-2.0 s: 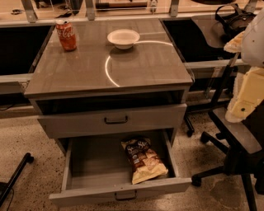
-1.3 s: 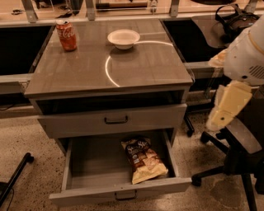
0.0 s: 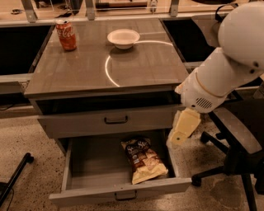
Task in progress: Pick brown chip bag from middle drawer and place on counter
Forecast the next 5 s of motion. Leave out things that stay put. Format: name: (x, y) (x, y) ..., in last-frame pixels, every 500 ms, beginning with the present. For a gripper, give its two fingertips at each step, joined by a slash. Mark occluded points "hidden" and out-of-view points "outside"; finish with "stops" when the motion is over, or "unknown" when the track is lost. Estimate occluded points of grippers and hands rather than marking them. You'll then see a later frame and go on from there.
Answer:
robot gripper: (170, 146)/(176, 90) (165, 152)/(172, 99) (160, 157)/(169, 108) (156, 163)/(166, 117) (153, 169)/(162, 127) (151, 172)/(159, 134) (151, 172)/(160, 135) (152, 172)/(161, 139) (149, 172)/(158, 141) (147, 172)/(156, 143) (145, 173)/(155, 144)

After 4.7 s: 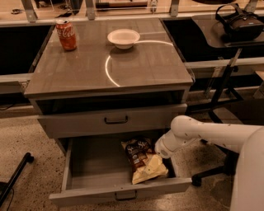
brown chip bag: (143, 160) (143, 161) (143, 161) (145, 161) (150, 160) (151, 160) (152, 161) (153, 164) (159, 161) (165, 153) (169, 140)
robot gripper: (146, 173)/(156, 144) (144, 173)/(154, 144) (143, 169)/(150, 150) (145, 164)/(147, 155) (148, 159)/(149, 155) (149, 157)/(150, 154) (150, 155)/(151, 152) (152, 155)/(153, 152) (159, 152)/(159, 149) (166, 145)/(166, 140) (170, 131)/(170, 126)

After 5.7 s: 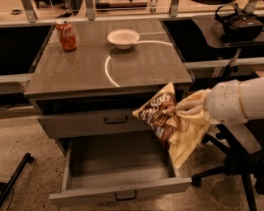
brown chip bag: (174, 122) (180, 94) (181, 80) (176, 69) (172, 61) (171, 56) (167, 52) (163, 49) (162, 48) (161, 51) (162, 57)
robot gripper: (176, 113)/(176, 108) (182, 80)/(182, 74) (184, 64)/(183, 58) (180, 53)/(180, 48) (176, 46)/(176, 41) (173, 43)/(173, 39) (168, 41)/(169, 36) (164, 39)/(165, 34) (163, 38)/(164, 34) (162, 45)/(166, 27) (160, 60)/(173, 14)

